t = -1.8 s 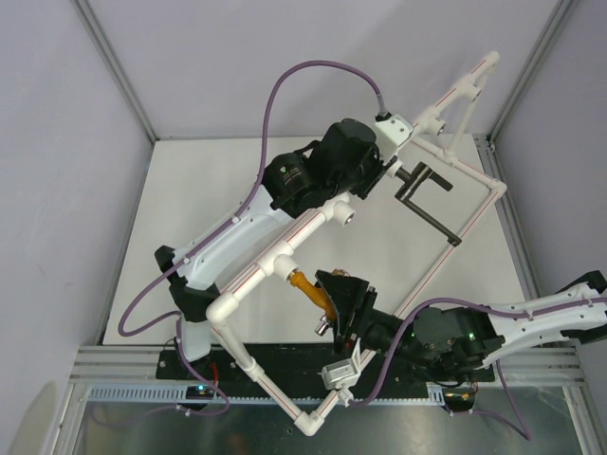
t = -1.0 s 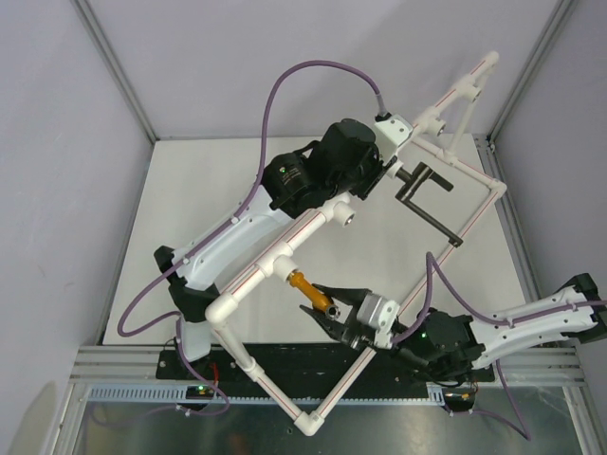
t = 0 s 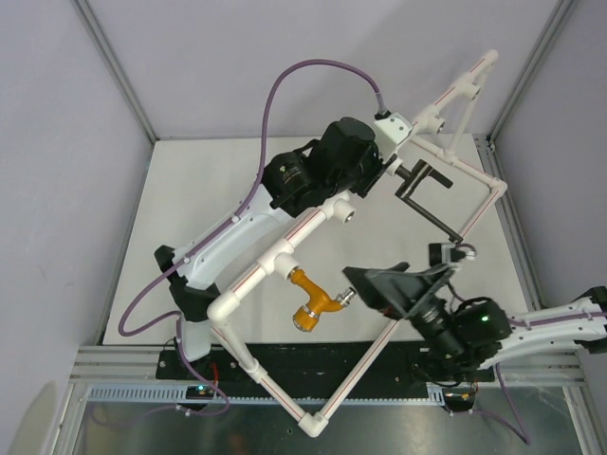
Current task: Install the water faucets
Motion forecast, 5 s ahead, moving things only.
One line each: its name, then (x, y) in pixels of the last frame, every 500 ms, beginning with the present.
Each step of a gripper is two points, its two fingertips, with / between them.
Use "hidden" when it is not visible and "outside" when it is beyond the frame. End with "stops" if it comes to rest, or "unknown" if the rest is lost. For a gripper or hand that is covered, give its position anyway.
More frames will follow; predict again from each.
robot's right gripper: (362, 272)/(342, 270) (368, 271)/(387, 253) (353, 282)/(376, 246) (334, 296)/(345, 274) (310, 304)/(308, 287) (303, 296)/(302, 290) (298, 298)/(304, 285) (302, 284)/(308, 279) (313, 273)/(308, 278) (368, 257)/(363, 262) (340, 279)/(373, 244)

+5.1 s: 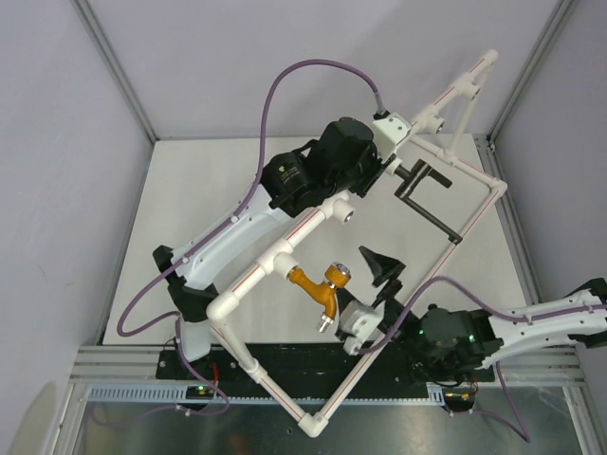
robot's right gripper: (335, 283)/(359, 249) (336, 282)/(349, 254) (317, 286)/(318, 264) (313, 284)/(313, 275) (295, 302)/(304, 285) (287, 297)/(289, 293) (342, 274)/(326, 274) (355, 296)/(365, 272) (348, 298)/(372, 257) (338, 288)/(352, 255) (307, 308)/(307, 279)

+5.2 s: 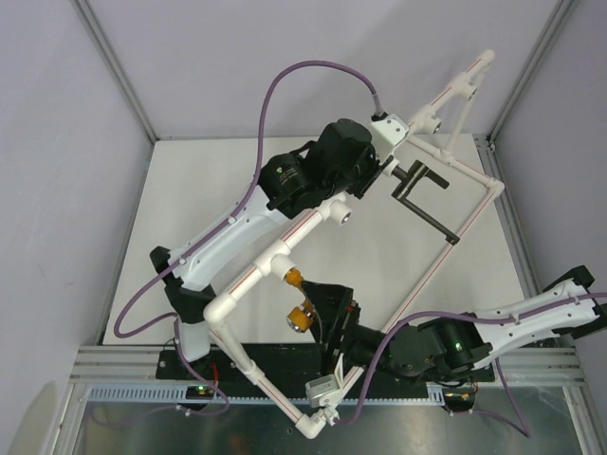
robot's right gripper: (302, 312)/(299, 286) (298, 298)/(299, 289) (296, 297)/(305, 284) (314, 288)/(314, 290) (361, 255)/(352, 270) (354, 278)/(386, 250) (341, 288)/(358, 259) (313, 299)/(321, 273) (300, 291)/(301, 286) stops

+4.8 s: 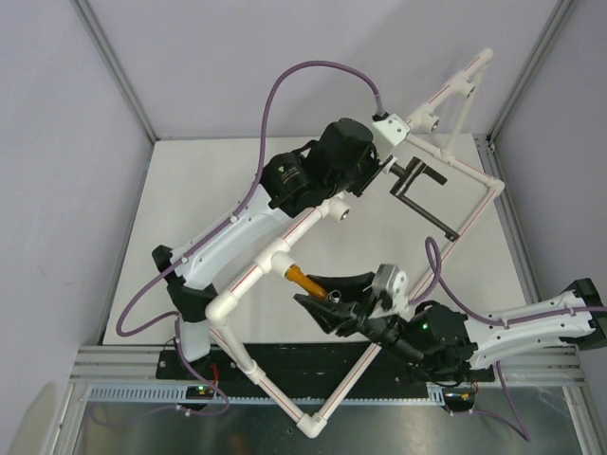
robot's right gripper: (295, 293)/(304, 279) (306, 285)/(304, 289) (348, 264)/(336, 275) (356, 283)/(374, 258) (321, 307)/(334, 269) (304, 300)/(312, 268) (297, 293)/(298, 286) (293, 296)/(301, 284) (296, 289)/(304, 281) stops

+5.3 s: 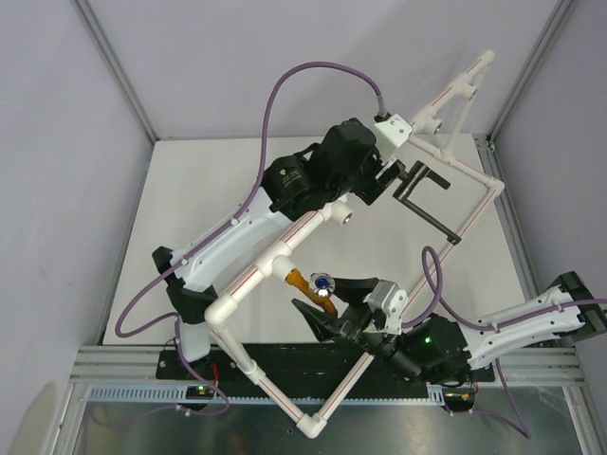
orange faucet with chrome knob: (314, 294) (314, 295) (313, 296) (315, 297) (315, 297) (315, 297) (315, 297) (313, 294) (309, 287) (305, 280) (280, 251)
white pipe frame: (349, 244) (349, 244) (349, 245) (349, 245) (349, 245) (349, 245) (349, 245) (349, 244) (348, 242) (347, 240) (336, 230)
dark metal lever faucet: (423, 196) (423, 196) (424, 197) (425, 198) (425, 198) hidden hidden hidden hidden (417, 187) (407, 174)
robot's left gripper: (353, 157)/(379, 184) (351, 156)/(382, 184) (322, 153)/(355, 183) (248, 131)/(290, 161) (190, 204)/(228, 223) (184, 227)/(217, 239) (175, 237)/(203, 247) (178, 237)/(207, 247) (180, 236)/(209, 246) (170, 235)/(199, 243) (133, 230)/(161, 233)
robot's right gripper: (292, 300)/(312, 275) (294, 306)/(324, 265) (307, 317)/(335, 269) (335, 311)/(358, 260) (379, 248)/(412, 216) (363, 232)/(393, 187) (331, 245)/(350, 209) (329, 237)/(353, 209) (327, 225)/(340, 213) (325, 216)/(336, 208) (306, 190)/(318, 183)

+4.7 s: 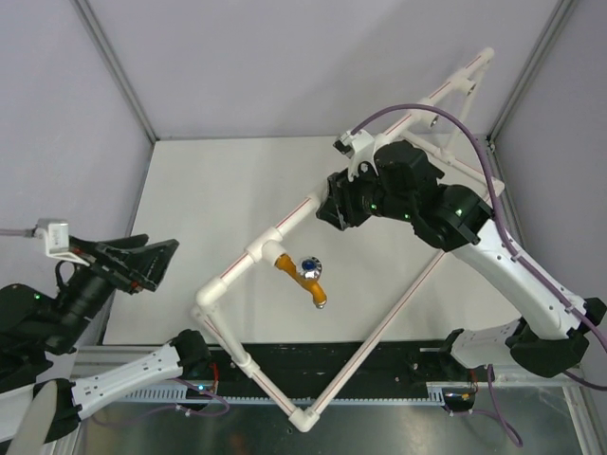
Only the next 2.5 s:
orange faucet with chrome knob: (303, 277) (261, 228) (232, 186) (240, 153) (243, 139) (243, 139)
white pipe frame: (346, 239) (327, 223) (324, 201) (355, 178) (368, 169) (368, 169)
dark metal lever faucet: (417, 187) (399, 162) (381, 138) (381, 134) stops
robot's left gripper: (149, 233)/(177, 238) (129, 228)/(157, 230) (111, 226)/(139, 225) (106, 222)/(134, 221) (136, 220)/(170, 219) (157, 221)/(196, 220)
robot's right gripper: (319, 209)/(331, 201) (293, 171)/(306, 165) (271, 140)/(286, 136) (300, 113)/(315, 111) (286, 120)/(316, 115) (292, 156)/(330, 143)

